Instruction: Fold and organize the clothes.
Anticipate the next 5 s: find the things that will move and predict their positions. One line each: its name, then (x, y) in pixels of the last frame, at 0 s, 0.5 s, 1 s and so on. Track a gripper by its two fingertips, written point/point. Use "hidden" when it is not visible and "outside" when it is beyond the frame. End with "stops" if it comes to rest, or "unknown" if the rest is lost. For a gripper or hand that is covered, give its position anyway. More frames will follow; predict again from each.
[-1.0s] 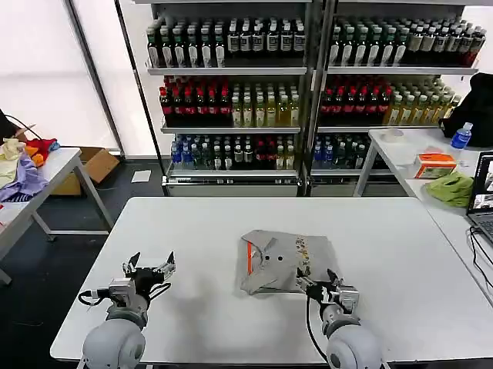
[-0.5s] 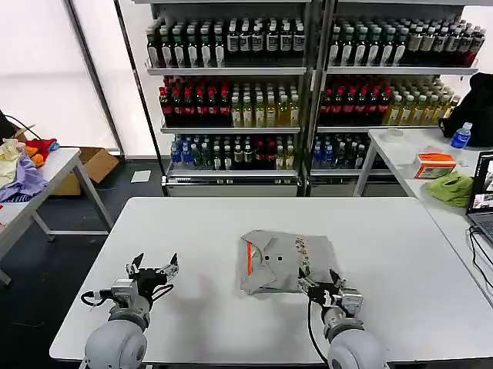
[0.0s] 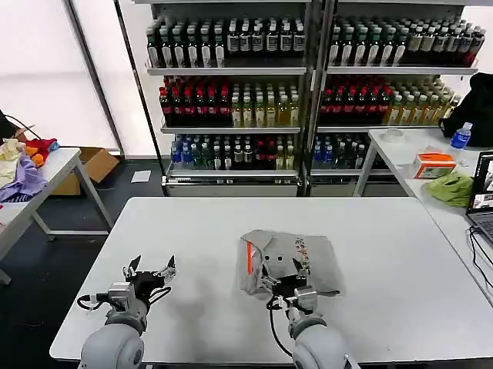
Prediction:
robot's left gripper: (146, 256)/(174, 256) (145, 259)/(172, 258) (148, 264)/(175, 264) (150, 267)/(177, 268) (150, 271)/(177, 272) (151, 273)/(178, 274) (146, 262)/(174, 262) (140, 243)/(170, 240) (145, 238)/(174, 235) (147, 238)/(176, 235) (144, 234)/(174, 233)
robot's right gripper: (267, 265)/(293, 259) (253, 255)/(277, 247) (258, 254)/(281, 247) (260, 240)/(285, 236) (269, 234)/(293, 233) (272, 242)/(296, 243) (279, 228)/(304, 229) (324, 225)/(353, 225) (364, 241)/(397, 245) (369, 244)/(403, 249) (369, 247)/(402, 251)

